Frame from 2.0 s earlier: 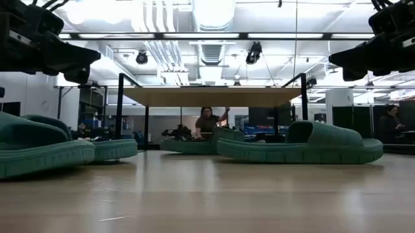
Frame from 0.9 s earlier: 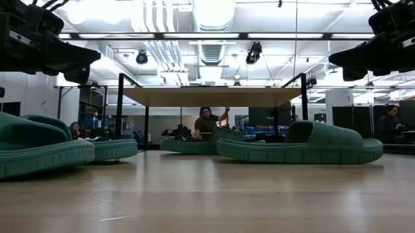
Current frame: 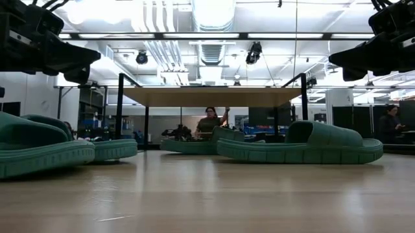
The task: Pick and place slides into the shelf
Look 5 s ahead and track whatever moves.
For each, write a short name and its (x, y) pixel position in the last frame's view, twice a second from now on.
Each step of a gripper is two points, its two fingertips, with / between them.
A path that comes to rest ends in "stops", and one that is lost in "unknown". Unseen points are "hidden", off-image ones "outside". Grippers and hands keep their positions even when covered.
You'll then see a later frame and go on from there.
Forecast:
robot's left gripper: (98, 65)/(97, 64) (98, 65)/(97, 64) (98, 65)/(97, 64) (98, 65)/(97, 64) (98, 65)/(97, 64) (98, 65)/(97, 64) (98, 65)/(97, 64) (98, 65)/(97, 64) (98, 65)/(97, 64) (99, 62)/(98, 61) (101, 23)/(95, 19)
robot's right gripper: (329, 59)/(329, 59) (329, 59)/(329, 59) (329, 59)/(329, 59) (329, 59)/(329, 59) (329, 59)/(329, 59) (329, 59)/(329, 59) (329, 59)/(329, 59) (329, 59)/(329, 59) (329, 59)/(329, 59) (329, 47)/(329, 47) (329, 7)/(326, 10)

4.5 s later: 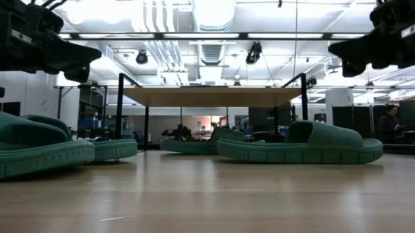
robot's left gripper: (99, 62)/(98, 61) (101, 23)/(95, 19) (101, 2)/outside (107, 11)/outside stops
robot's right gripper: (329, 47)/(329, 47) (329, 7)/(326, 10) outside (296, 16)/(296, 21) (308, 54)/(312, 59) (324, 80)/(330, 87) (328, 108)/(341, 120) (324, 120)/(336, 134) (316, 117)/(326, 133) (322, 127)/(330, 138) (323, 131)/(325, 133)

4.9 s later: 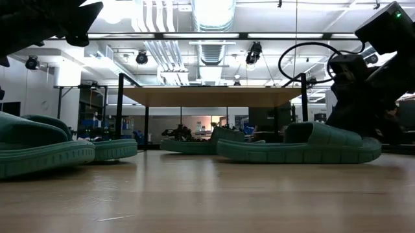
green slide sandal: (299, 144) (281, 115) (263, 86) (246, 57) (238, 24) (235, 5) (239, 14) (244, 18) (246, 16) stops
robot's left gripper: (107, 11)/(97, 1) (107, 11)/(97, 1) (107, 12)/(97, 3) (112, 14)/(107, 19) (134, 18)/(137, 32) (161, 18)/(164, 36) (177, 19)/(180, 39) (181, 20)/(183, 41) (183, 14)/(187, 35) (188, 14)/(190, 35) (188, 17)/(189, 37)
robot's right gripper: (323, 130)/(326, 134) (317, 124)/(318, 124) (289, 72)/(289, 72) (275, 30)/(275, 30) (270, 3)/(270, 3) outside outside outside outside outside outside

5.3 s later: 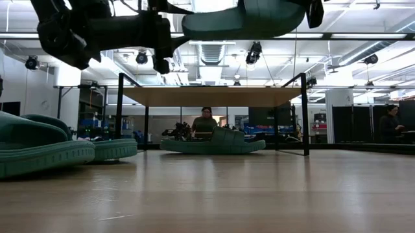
green slide sandal: (244, 16) (244, 13) (243, 12) (233, 22) (223, 31) (215, 39) (221, 34) (226, 29) (231, 24) (240, 17) (253, 8)
robot's left gripper: (192, 15)/(193, 35) (199, 18)/(199, 38) (201, 26)/(202, 30) (188, 40)/(189, 43) (187, 49)/(187, 52) (184, 38)/(184, 41) (187, 38)/(187, 41) (189, 36)/(190, 38) (194, 27)/(195, 29) (194, 23)/(196, 29) outside
robot's right gripper: outside outside outside outside outside (266, 2)/outside (267, 21)/(268, 8) (274, 26)/(274, 13) (271, 26)/(272, 14) (271, 22)/(271, 20) (278, 16)/(279, 15)

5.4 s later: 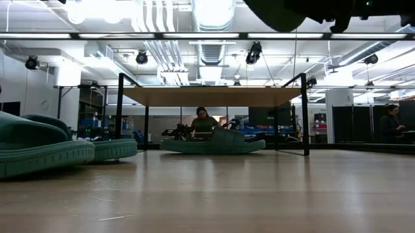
green slide sandal: (265, 0) (258, 5) (253, 10) (249, 12) (247, 13) (246, 12) (239, 10) (231, 4) (226, 25) (225, 32) (220, 39)
robot's left gripper: outside outside outside outside outside outside outside outside (216, 7)/(217, 9) (227, 29)/(228, 32) (221, 30)/(222, 33)
robot's right gripper: (284, 6)/(283, 5) (282, 19)/(282, 19) (283, 25)/(282, 25) (283, 28)/(283, 27) (282, 32)/(282, 31) (282, 32)/(282, 31) (282, 29)/(284, 28) (288, 24)/(292, 28) (291, 43)/(294, 45) (300, 35)/(304, 37) (295, 19)/(296, 19)

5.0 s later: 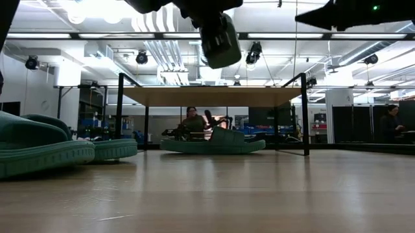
green slide sandal: (220, 39) (209, 48) (211, 51) (225, 48) (225, 45) (224, 43) (223, 44) (224, 44) (229, 38) (241, 40) (250, 54)
robot's left gripper: (221, 30)/(222, 33) (211, 40)/(211, 42) (213, 42)/(214, 44) (222, 39)/(222, 41) (222, 37)/(222, 40) (222, 35)/(222, 38) (221, 35)/(221, 38) (222, 33)/(221, 39) (211, 20)/(214, 37) (187, 9)/(192, 13) (178, 9)/(182, 12)
robot's right gripper: (295, 19)/(296, 19) (288, 17)/(289, 14) (277, 25)/(277, 14) (254, 32)/(255, 23) (239, 31)/(241, 25) (230, 38)/(231, 32) (232, 41)/(233, 36) (233, 39)/(233, 39) (236, 34)/(236, 34) (244, 37)/(244, 37) (254, 53)/(254, 52)

